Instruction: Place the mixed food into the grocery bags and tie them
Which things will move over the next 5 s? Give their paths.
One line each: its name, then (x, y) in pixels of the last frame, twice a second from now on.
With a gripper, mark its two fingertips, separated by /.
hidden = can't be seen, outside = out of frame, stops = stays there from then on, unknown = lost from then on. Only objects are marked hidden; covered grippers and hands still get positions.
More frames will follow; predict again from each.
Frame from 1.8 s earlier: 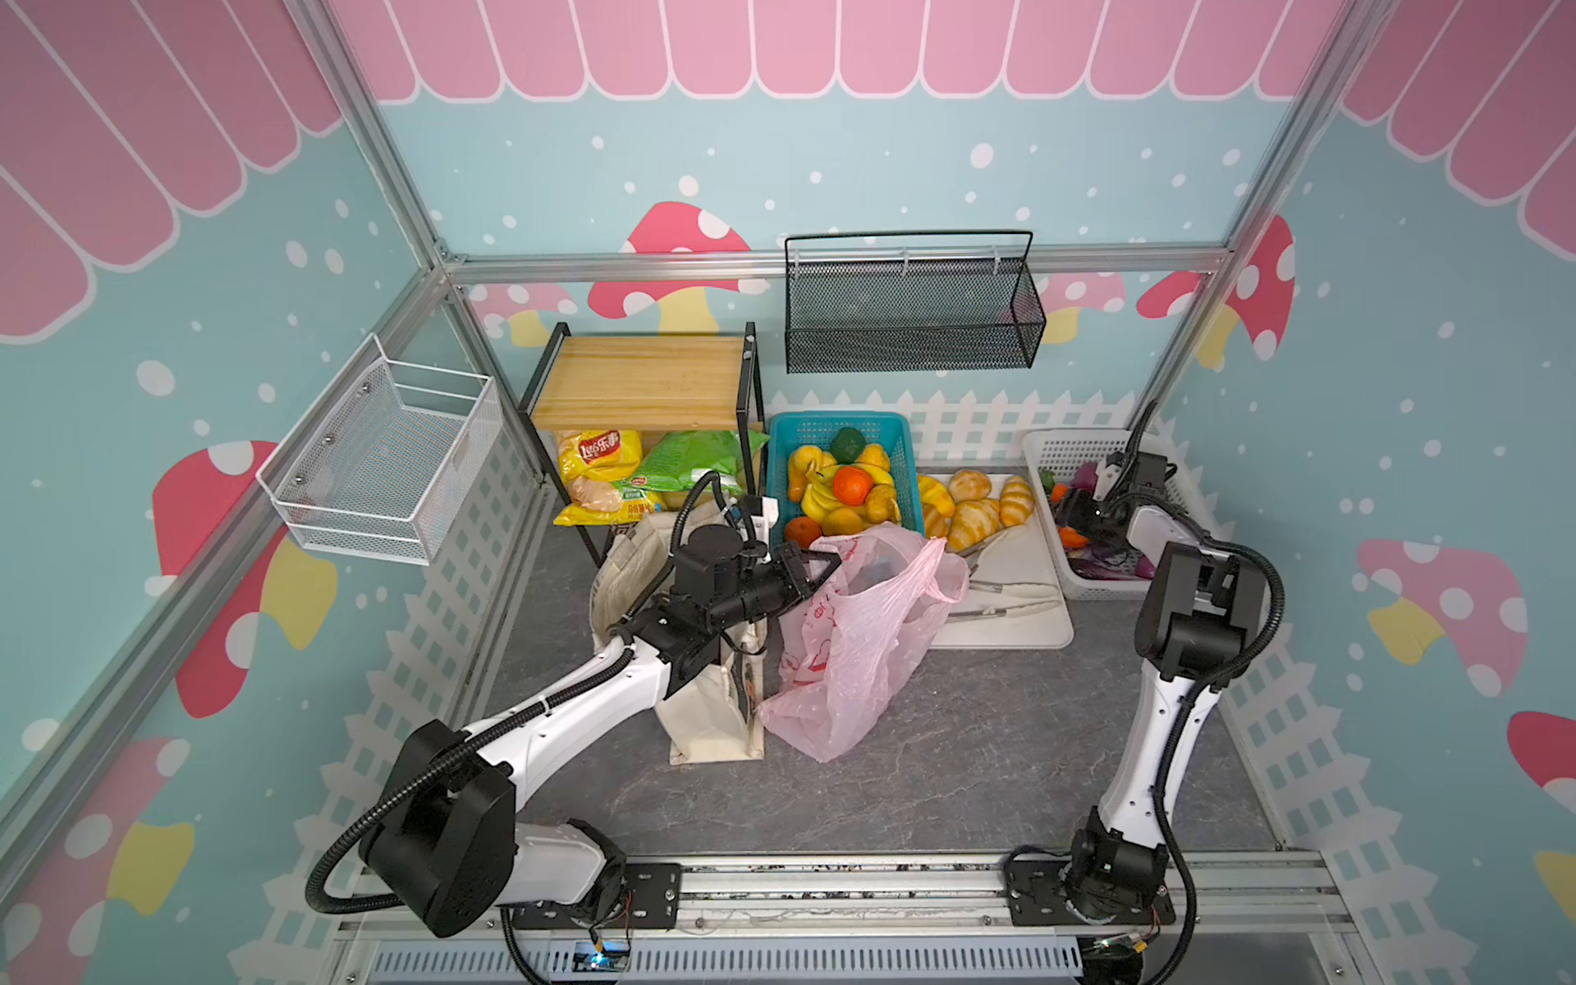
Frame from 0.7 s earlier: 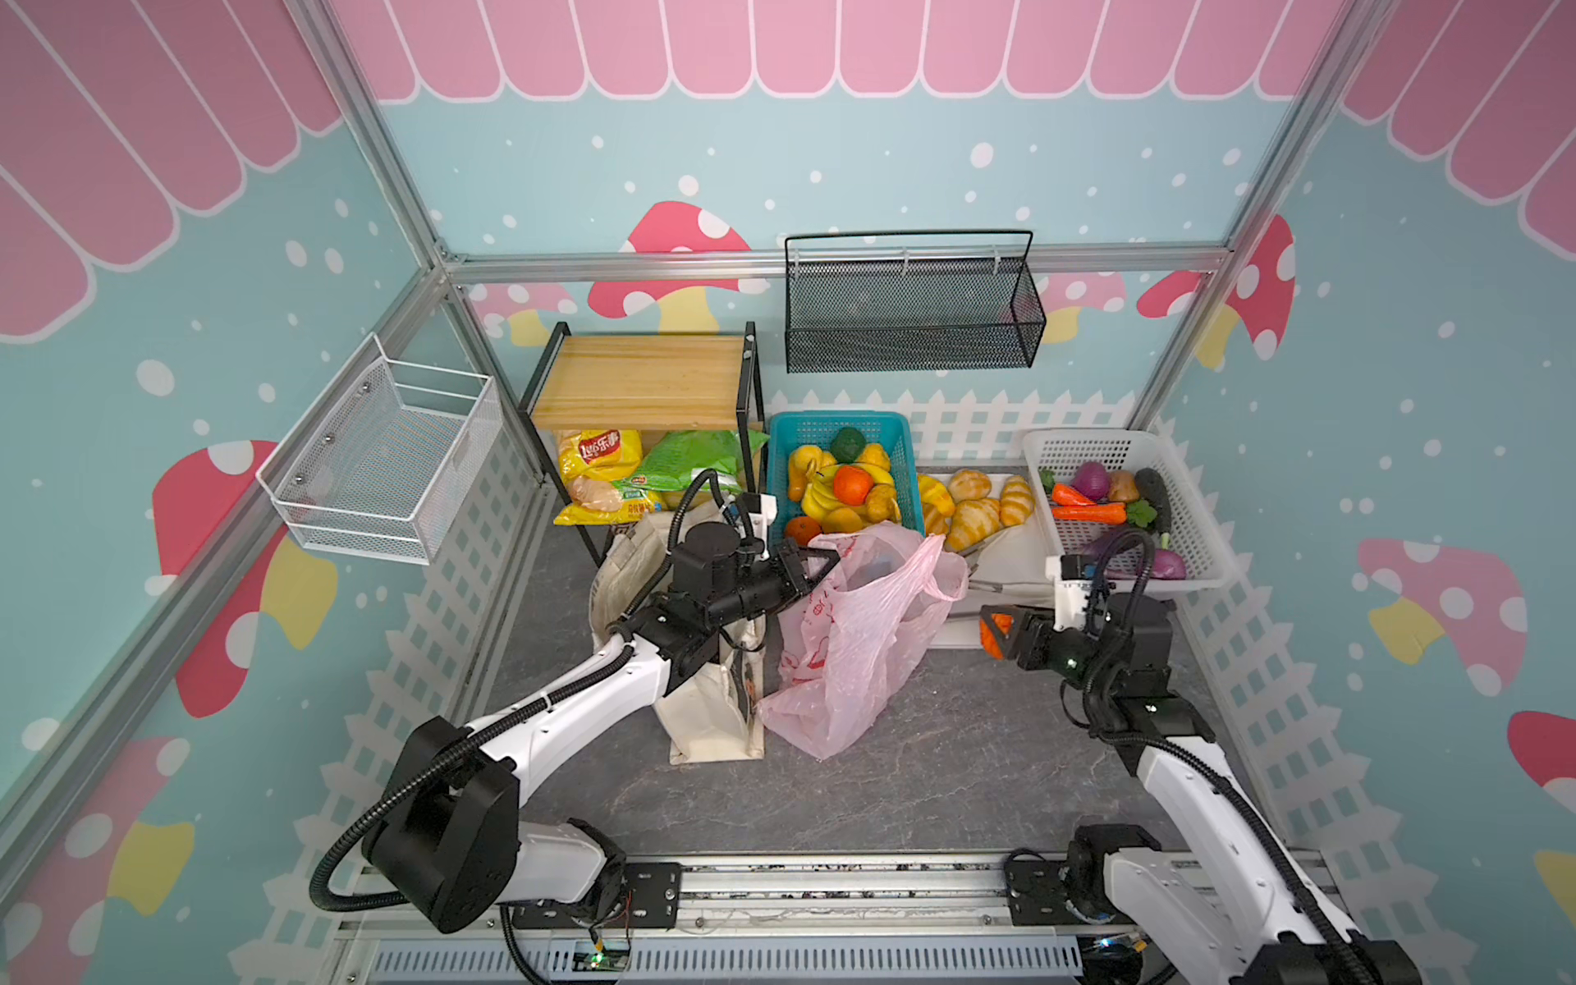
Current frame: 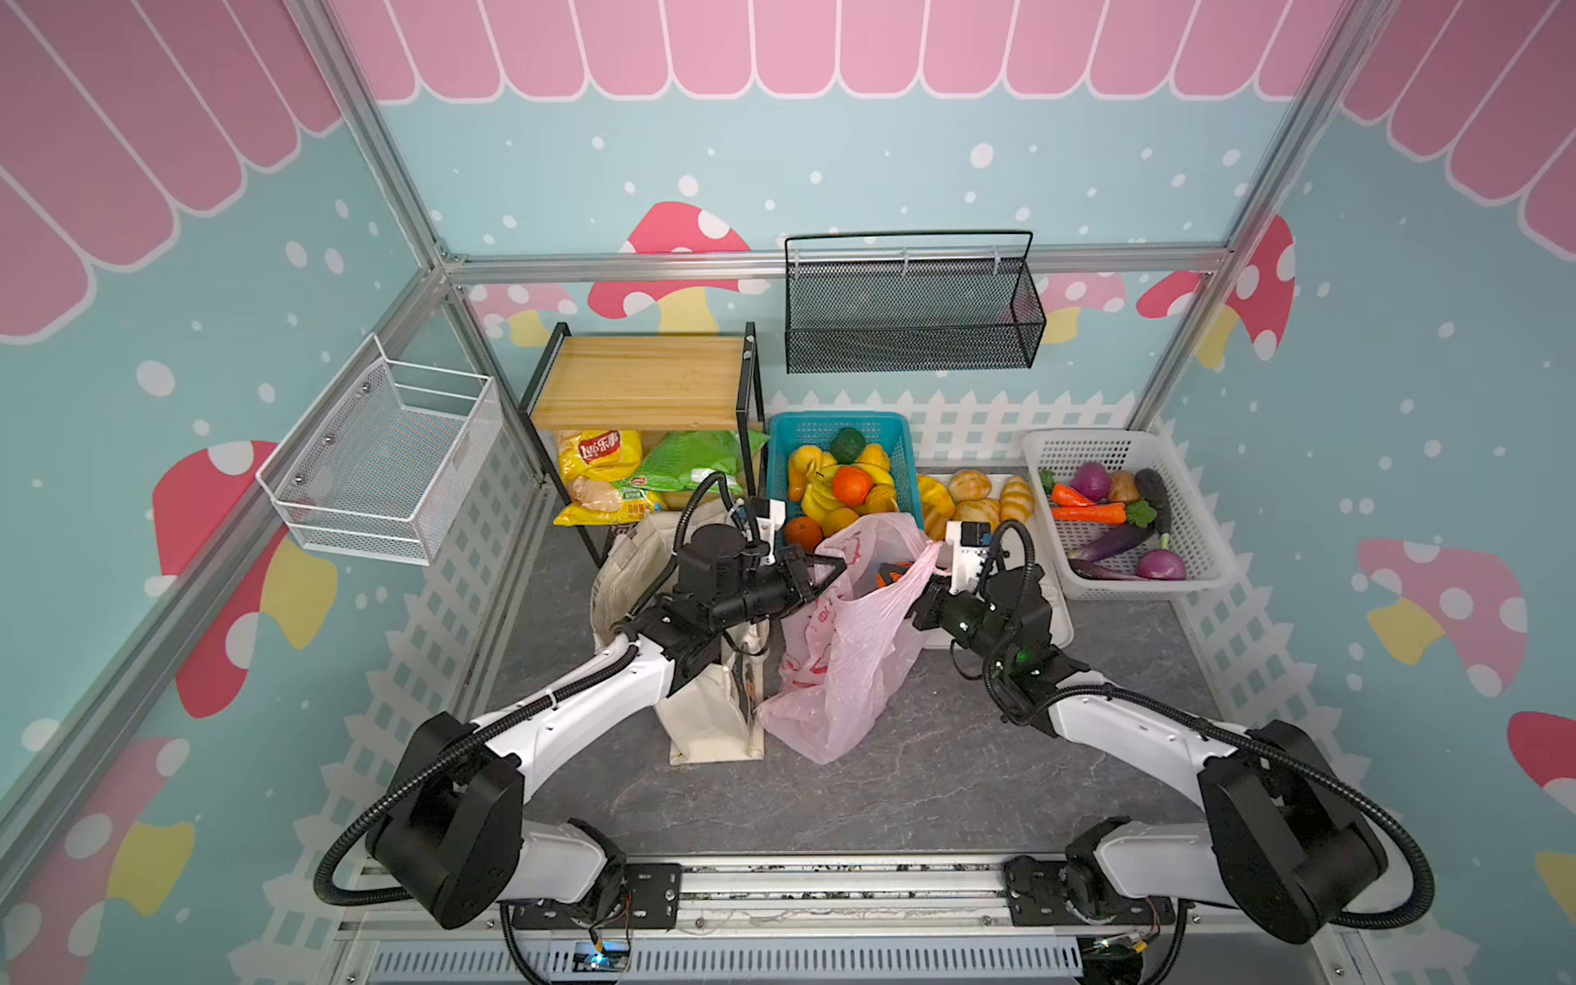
robot's right gripper: (888, 564)/(908, 567) (855, 595)/(885, 598) (887, 603)/(926, 598) (949, 608)/(988, 611) (1098, 510)/(1140, 538) (1110, 500)/(1146, 527) (1112, 489)/(1139, 510) (1121, 490)/(1137, 504) (1130, 491)/(1136, 498) (1149, 467)/(1167, 488) (1124, 485)/(1146, 508)

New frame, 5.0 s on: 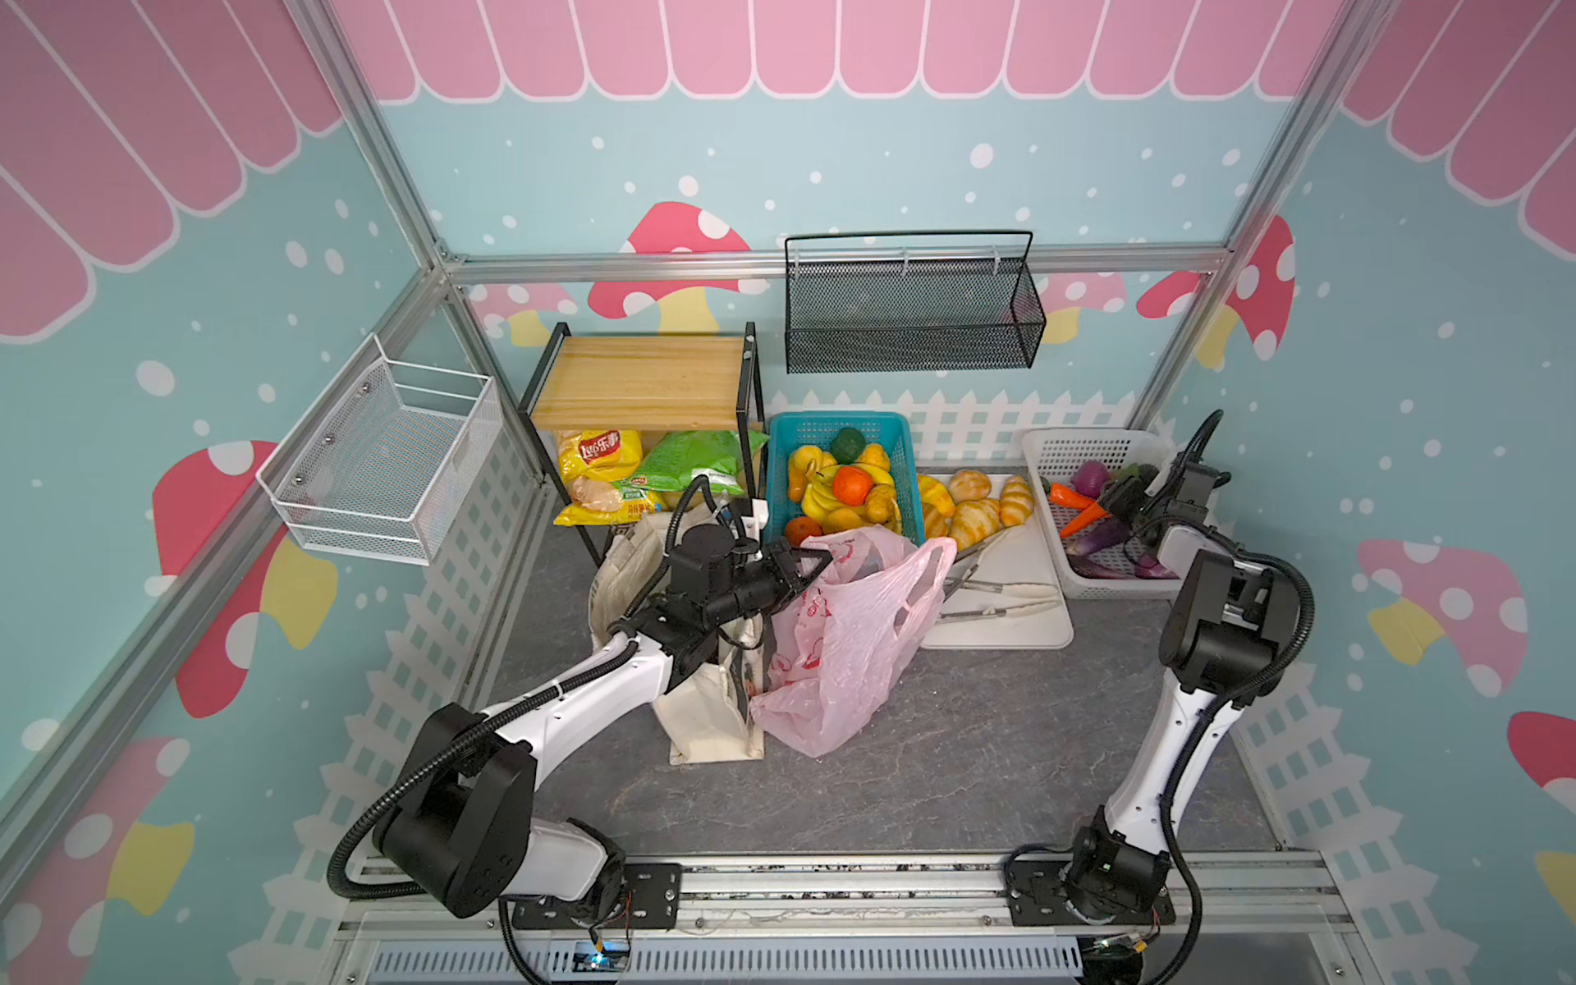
orange carrot: (1088, 515) (1086, 520) (1083, 522) (1083, 522) (1037, 578) (979, 657) (940, 650) (920, 574) (906, 574) hidden hidden
robot's right gripper: (1124, 486)/(1146, 509) (1111, 481)/(1136, 501) (1103, 488)/(1125, 502) (1109, 485)/(1122, 494) (1076, 479)/(1089, 485) (965, 617)/(977, 619) (907, 611)/(917, 611) (915, 540)/(927, 541) (923, 517)/(935, 520) (891, 592)/(905, 595) (873, 609)/(900, 605)

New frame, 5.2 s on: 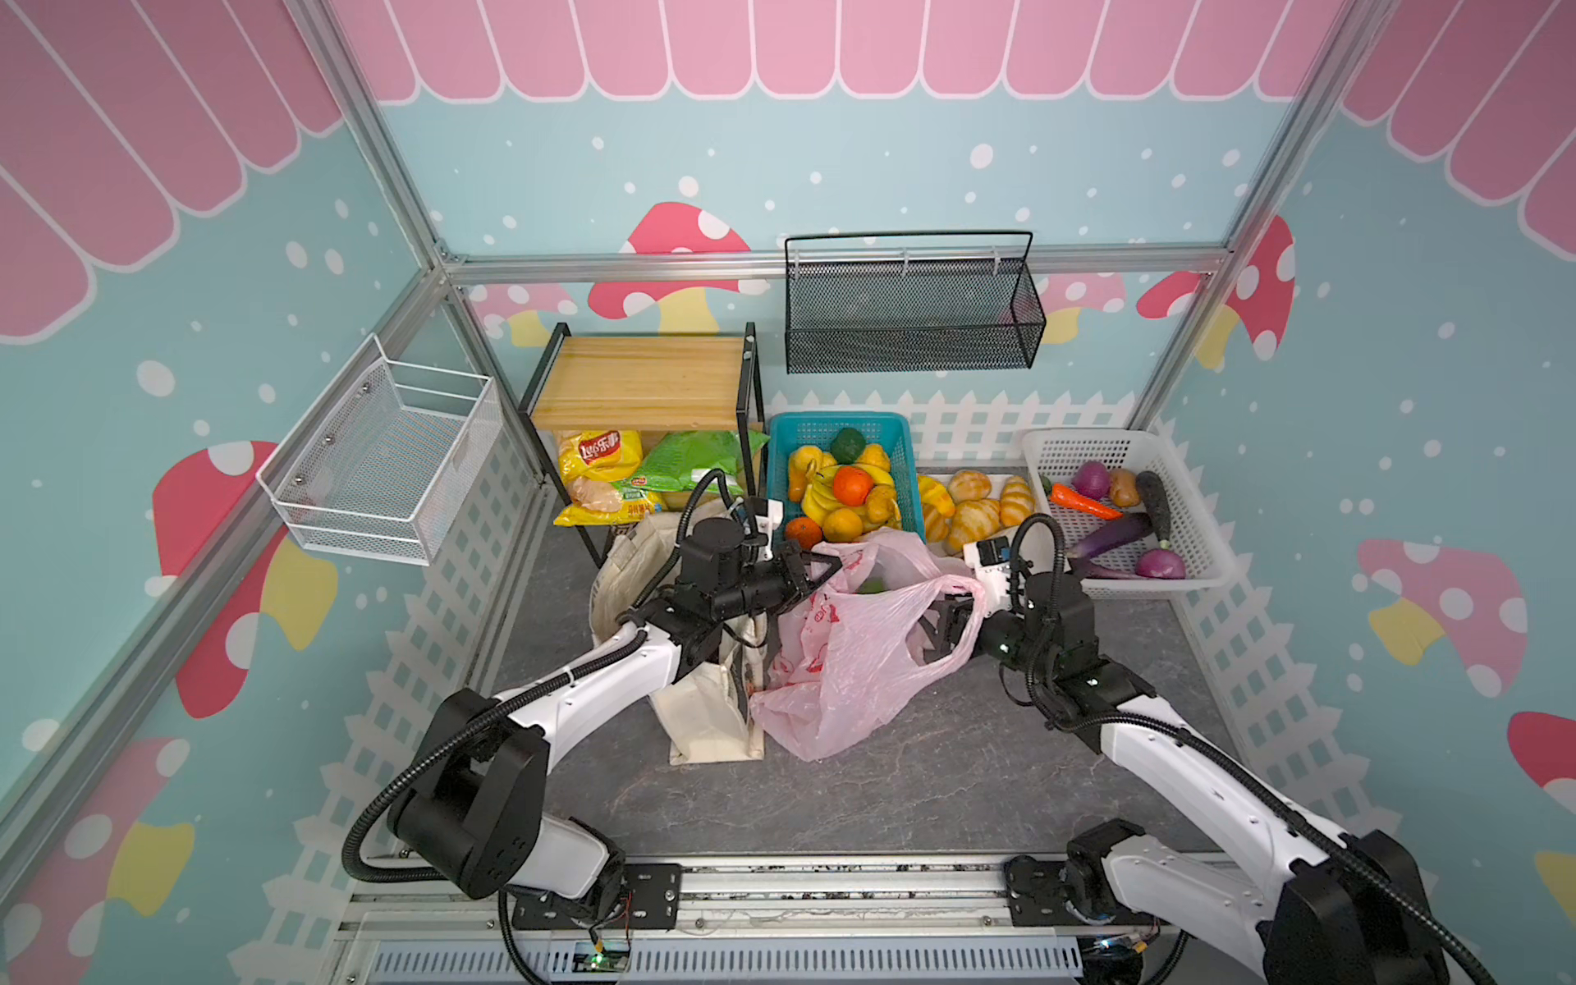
long purple eggplant: (1111, 534) (1111, 534) (1111, 534) (1111, 534) (1118, 522) (1125, 510) (1133, 497) (1118, 490) (1066, 537) (988, 685) (936, 617)
robot's right gripper: (915, 601)/(946, 598) (1004, 571)/(1044, 582) (1122, 523)/(1163, 551) (1132, 517)/(1176, 546) (1107, 516)/(1147, 539) (1115, 533)/(1137, 545) (1136, 488)/(1156, 501) (1124, 482)/(1144, 494) (1039, 527)/(1056, 534) (972, 677)/(987, 685) (913, 631)/(926, 633)

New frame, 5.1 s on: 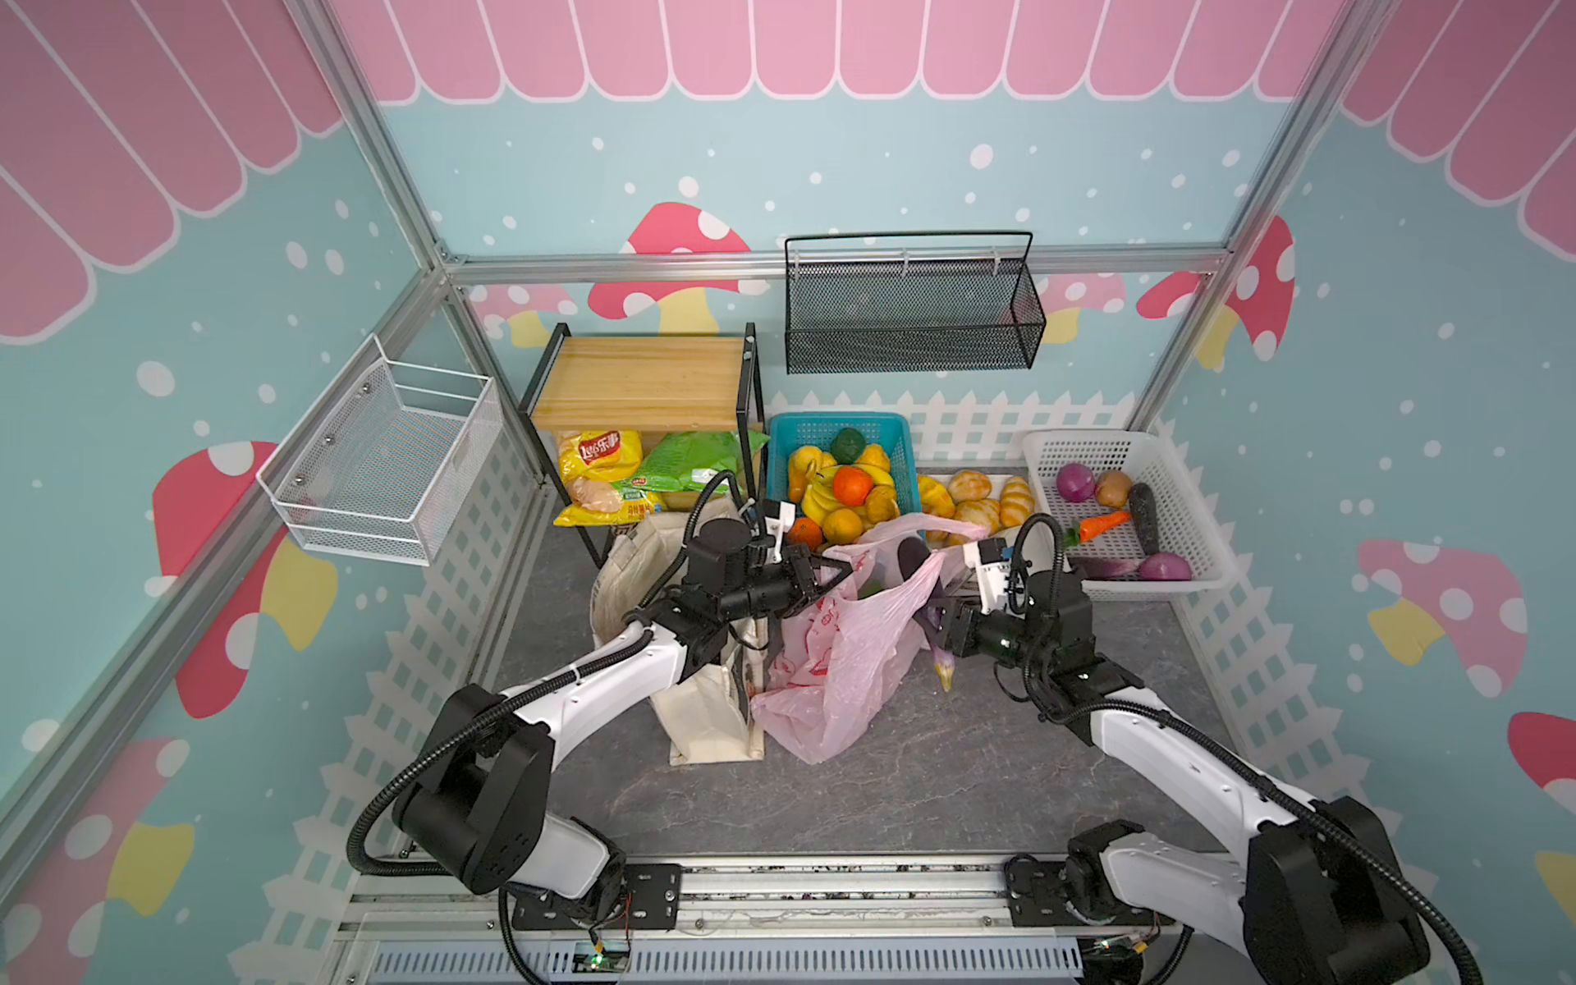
long purple eggplant: (926, 603) (914, 569) (904, 564) (892, 578) (886, 586) hidden hidden hidden hidden hidden hidden
robot's left gripper: (851, 570)/(851, 570) (863, 577)/(863, 577) (866, 579)/(866, 579) (866, 579)/(866, 579) (855, 572)/(855, 572) (846, 565)/(846, 565) (845, 561)/(845, 561) (845, 560)/(845, 560) (811, 552)/(831, 540) (886, 554)/(925, 585) (920, 598)/(927, 606)
robot's right gripper: (913, 602)/(926, 604) (898, 559)/(913, 566) (894, 546)/(908, 557) (887, 580)/(901, 589) (862, 597)/(879, 604) (885, 616)/(922, 615) (955, 615)/(999, 618) (932, 595)/(969, 577) (939, 575)/(939, 575) (944, 571)/(944, 570) (959, 568)/(959, 568)

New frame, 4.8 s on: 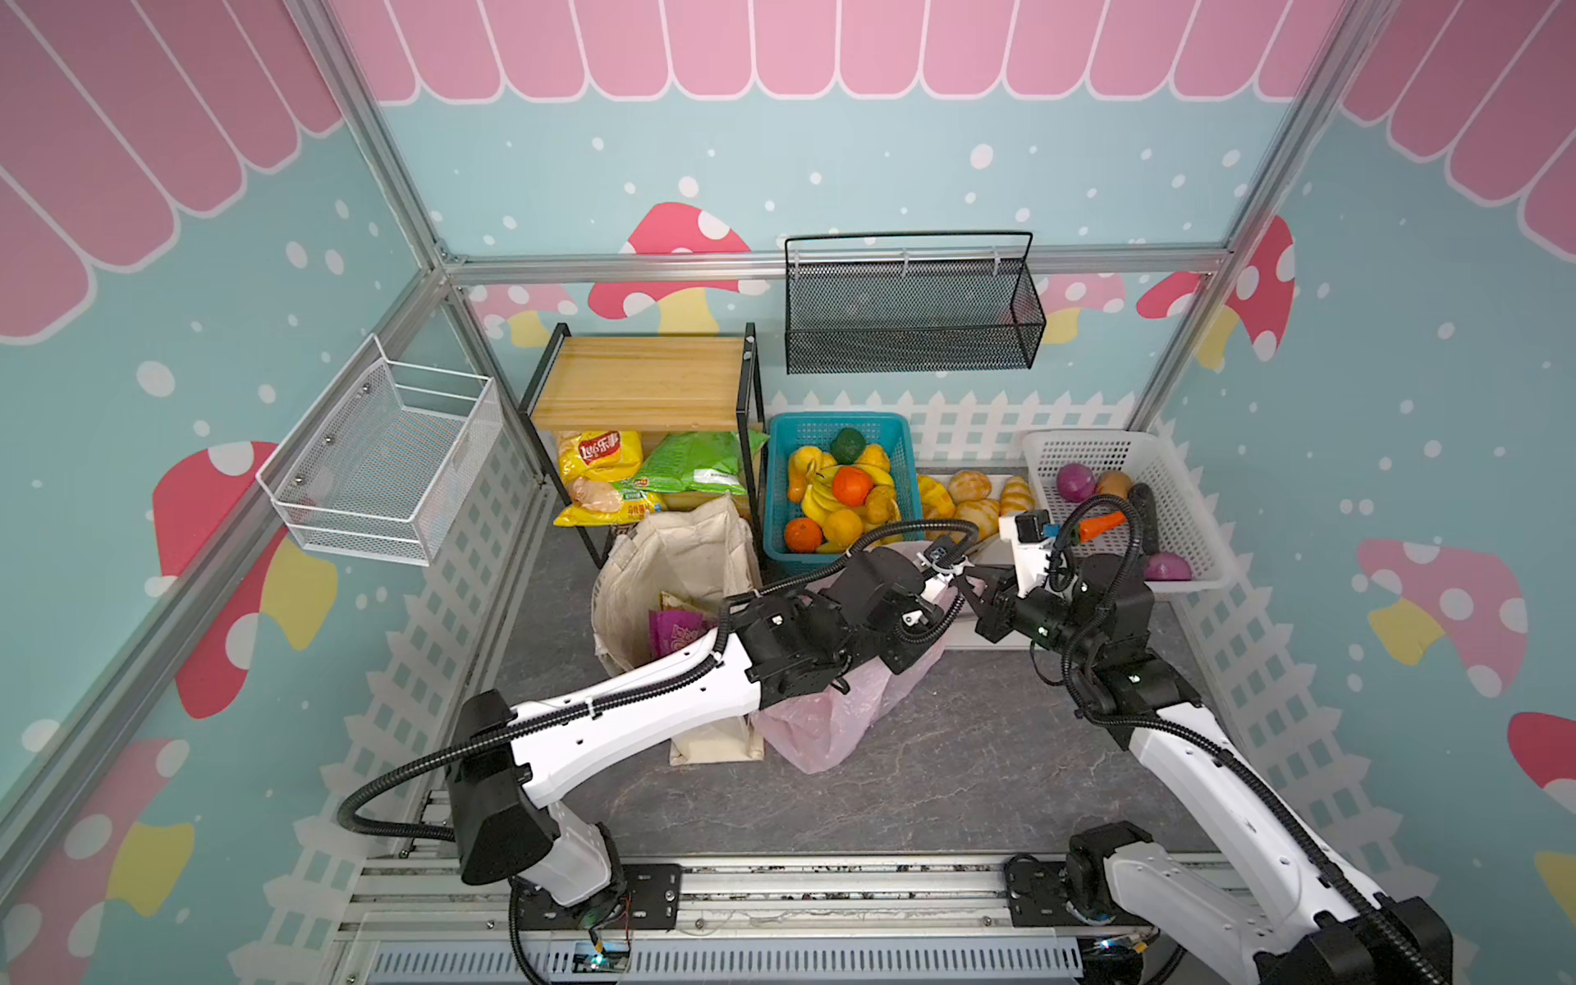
pink plastic bag: (852, 660) (876, 654) (921, 640) (904, 648) (909, 658) (914, 666) (916, 670) (918, 657) stops
orange carrot: hidden hidden (963, 675) hidden hidden hidden (926, 667) hidden hidden hidden hidden
robot's left gripper: (910, 586)/(939, 617) (892, 576)/(892, 576) (848, 518)/(848, 518) (817, 527)/(853, 539) (906, 544)/(953, 590) (950, 573)/(977, 619) (928, 585)/(928, 585) (918, 557)/(918, 557) (918, 555)/(918, 555) (897, 548)/(918, 567) (877, 549)/(929, 603)
robot's right gripper: (952, 568)/(952, 568) (978, 568)/(979, 568) (1028, 573)/(1028, 572) (1003, 565)/(1004, 564) (1008, 555)/(1008, 555) (1028, 553)/(1029, 553) (1059, 571)/(1060, 571) (1009, 563)/(1054, 550) (956, 572)/(978, 536) (951, 550)/(951, 550) (944, 523)/(944, 522)

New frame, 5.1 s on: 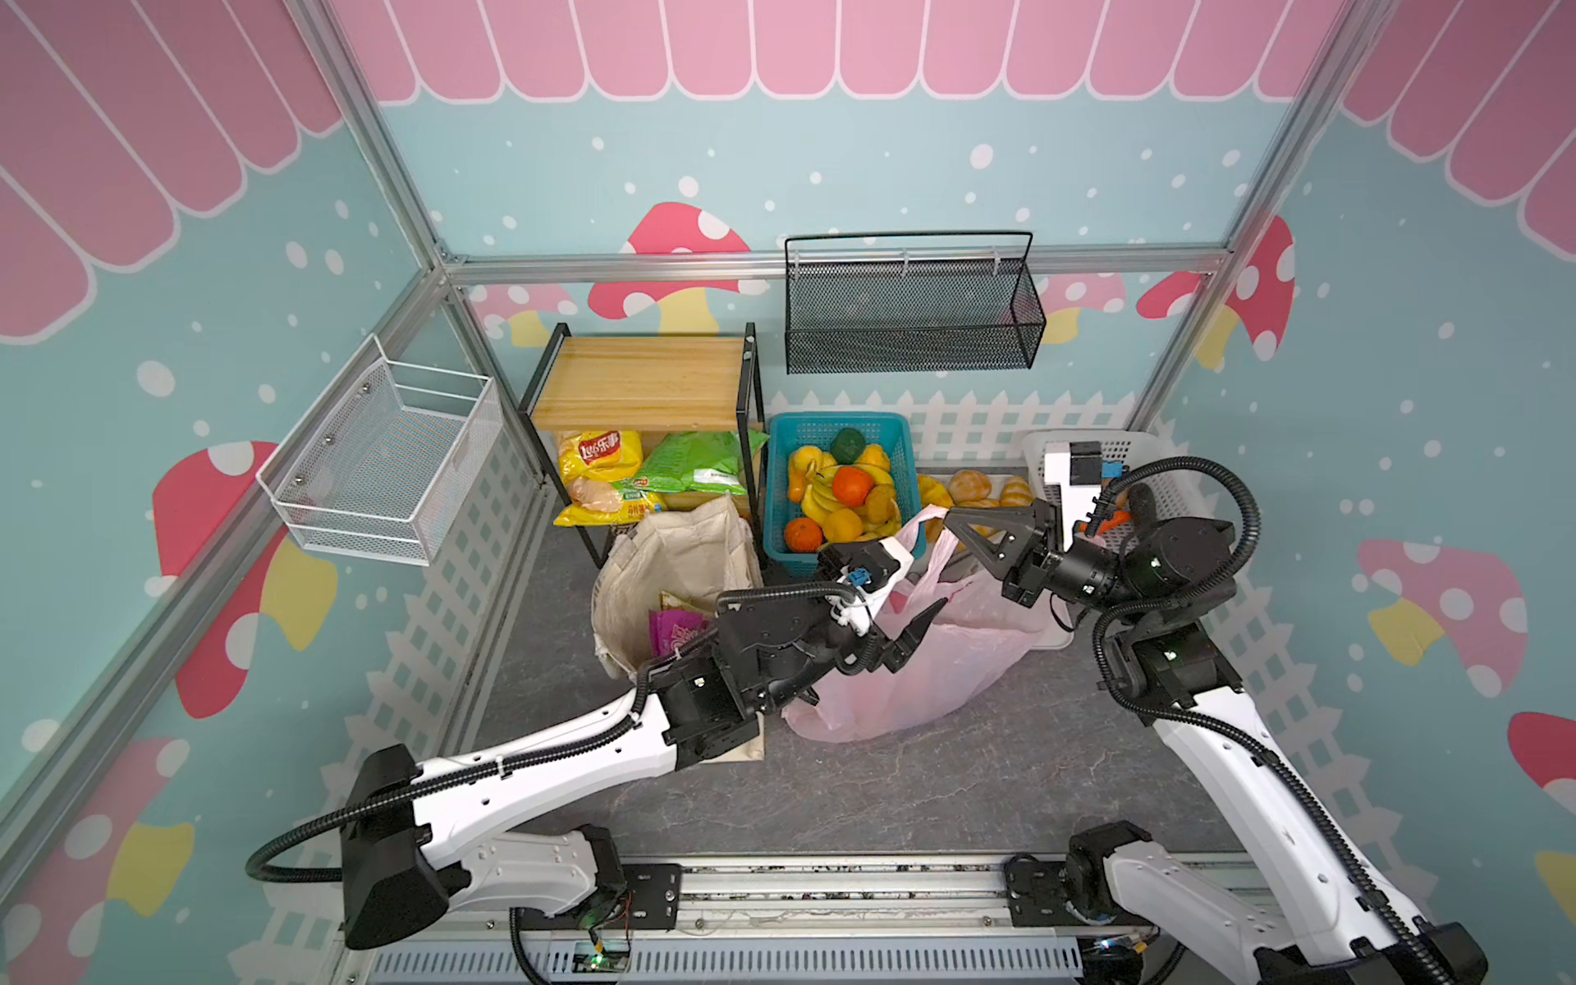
pink plastic bag: (921, 645) (916, 633) (905, 624) (901, 621) (944, 612) (935, 628) (913, 637) stops
robot's left gripper: (892, 545)/(943, 600) (939, 575)/(939, 575) (874, 555)/(874, 555) (872, 550)/(872, 550) (879, 555)/(879, 555) (865, 546)/(865, 546) (819, 518)/(850, 531) (887, 530)/(921, 559) (1000, 526)/(1037, 550) (1022, 539)/(1022, 539) (1010, 545)/(1010, 545)
robot's right gripper: (945, 516)/(945, 516) (948, 498)/(948, 498) (984, 500)/(1021, 488) (1019, 536)/(1074, 538) (1085, 521)/(1086, 521) (1073, 536)/(1074, 536) (1023, 553)/(1024, 553) (1009, 551)/(1010, 551) (1007, 555)/(1007, 554) (1002, 560)/(1012, 556) (982, 571)/(1032, 546)

